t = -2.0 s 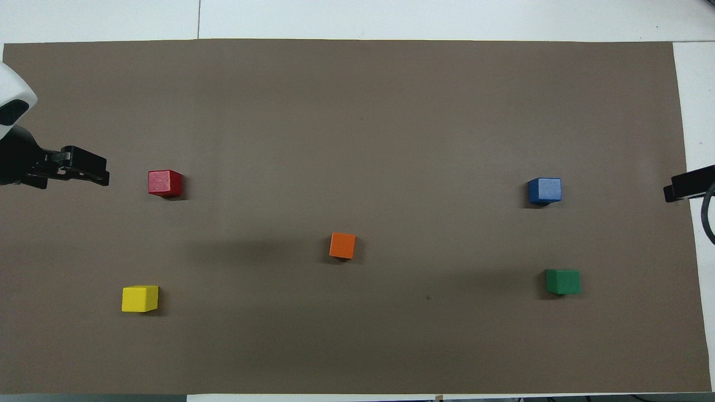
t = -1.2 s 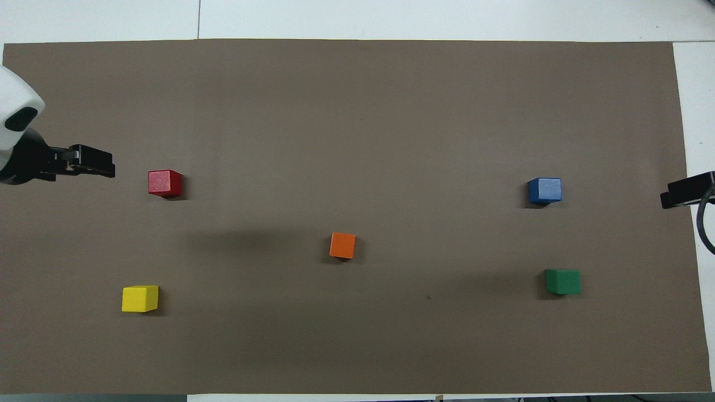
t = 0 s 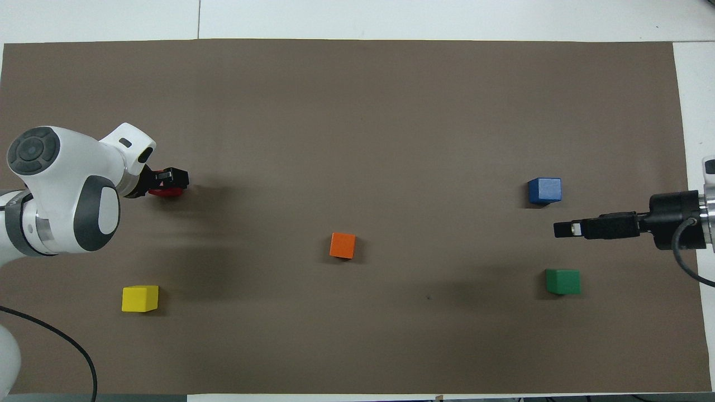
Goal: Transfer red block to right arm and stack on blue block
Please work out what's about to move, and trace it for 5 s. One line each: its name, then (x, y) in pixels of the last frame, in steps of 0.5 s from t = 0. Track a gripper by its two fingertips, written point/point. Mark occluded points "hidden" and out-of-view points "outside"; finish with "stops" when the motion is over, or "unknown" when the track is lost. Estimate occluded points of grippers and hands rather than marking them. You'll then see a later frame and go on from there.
red block: (165, 183) (165, 179) (188, 164) (271, 205) (355, 244) (405, 274) (404, 278) (400, 271) (395, 266) (389, 255) (442, 239)
robot's left gripper: (182, 182)/(143, 189) (173, 173)/(150, 179) (200, 148)/(181, 168) (293, 192)/(280, 227) (354, 213)/(356, 256) (414, 258)/(416, 299) (404, 250)/(410, 291) (400, 248)/(407, 288) (396, 248)/(404, 287) (357, 238)/(370, 310) (232, 192)/(233, 261)
robot's right gripper: (570, 227)/(554, 230) (526, 235)/(539, 241) (494, 240)/(534, 245) (456, 239)/(508, 240) (425, 242)/(479, 231) (390, 251)/(443, 238) (368, 268)/(420, 254) (363, 274)/(414, 260) (371, 270)/(402, 262) (368, 268)/(398, 259) (407, 238)/(426, 223)

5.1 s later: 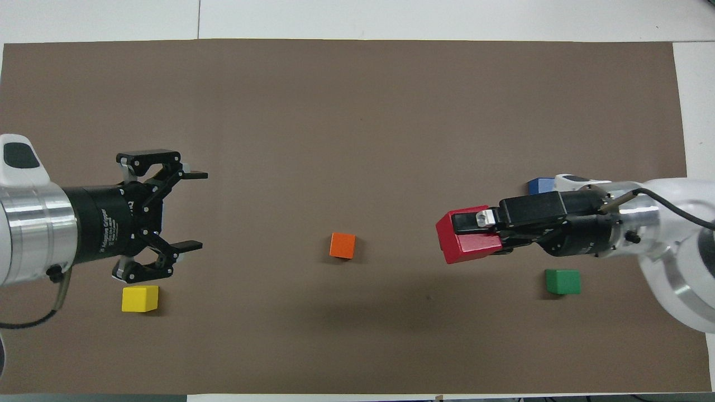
red block: (468, 234) (539, 236) (577, 228) (582, 200) (566, 189) (558, 187) (555, 184) stops
robot's left gripper: (201, 175)/(198, 240) (159, 139)/(120, 182) (106, 175)/(42, 186) (116, 199)/(54, 206) (117, 195)/(57, 204) (122, 189)/(65, 198) (122, 182)/(64, 190) (114, 161)/(53, 168) (124, 168)/(62, 174) (127, 169)/(65, 176) (115, 169)/(53, 174)
robot's right gripper: (440, 241)/(453, 226) (527, 239)/(511, 232) (579, 222)/(549, 224) (588, 196)/(558, 197) (578, 187)/(551, 187) (568, 183)/(543, 181) (571, 181)/(547, 179) (569, 183)/(544, 180) (565, 184)/(541, 180) (562, 185)/(539, 181) (573, 186)/(532, 179)

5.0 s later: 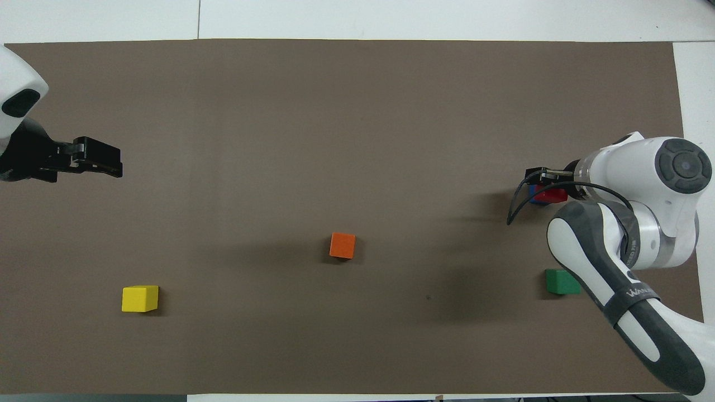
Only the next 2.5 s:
robot's right gripper: (573, 186)/(532, 179) (573, 183)/(532, 176) (630, 154)/(578, 156) outside/(661, 208) outside/(677, 199) outside/(655, 168)

